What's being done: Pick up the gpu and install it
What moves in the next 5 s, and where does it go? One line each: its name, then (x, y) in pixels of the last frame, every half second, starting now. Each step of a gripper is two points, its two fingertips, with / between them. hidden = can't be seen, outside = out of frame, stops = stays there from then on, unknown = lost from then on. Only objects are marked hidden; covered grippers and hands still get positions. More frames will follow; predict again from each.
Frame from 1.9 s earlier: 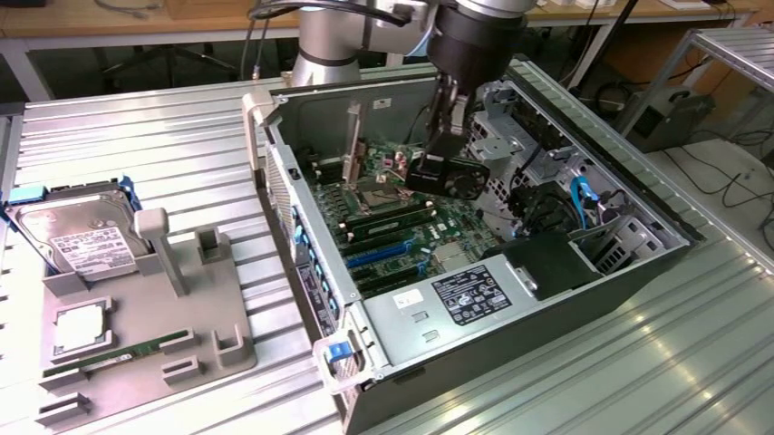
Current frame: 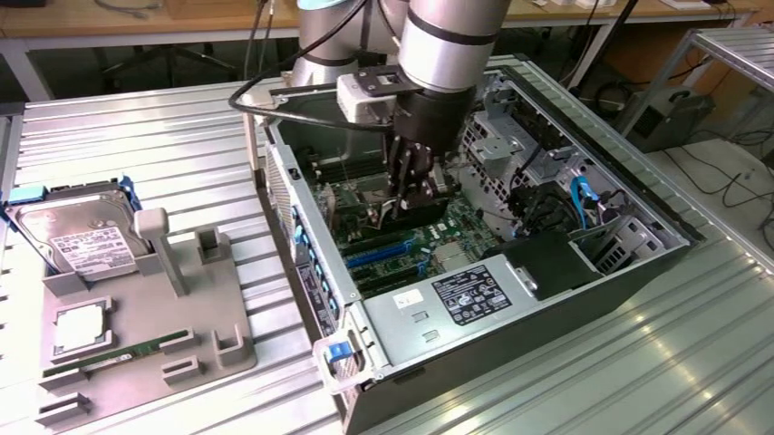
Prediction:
black graphics card: (415, 211) (407, 217) (405, 220) (404, 222) (403, 223) (403, 225) (402, 227) (401, 228) stops
gripper: (397, 204)/(402, 214) (389, 212)/(394, 221) (387, 213)/(393, 223) (386, 215)/(392, 224) (386, 217)/(392, 226) (386, 219)/(392, 229) (384, 221)/(390, 230) (384, 222)/(390, 232) stops

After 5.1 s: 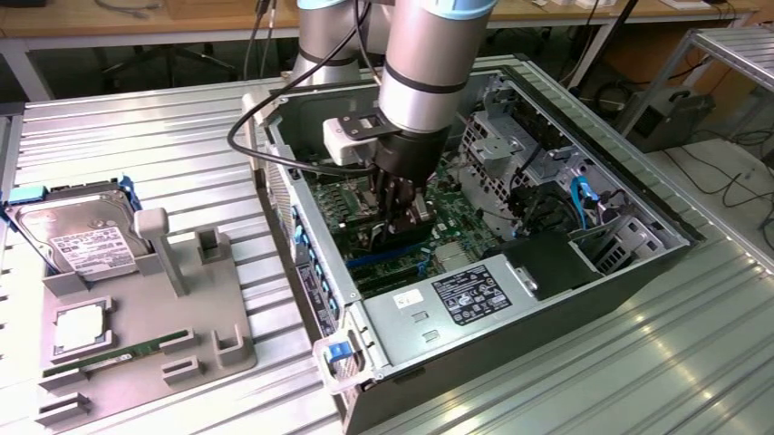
gripper: (384, 229)/(389, 239) (383, 230)/(389, 240) (382, 231)/(388, 240) (380, 231)/(386, 241) (379, 233)/(384, 243) (378, 233)/(384, 243) (379, 225)/(387, 239) (381, 216)/(389, 229) (382, 219)/(382, 220) stops

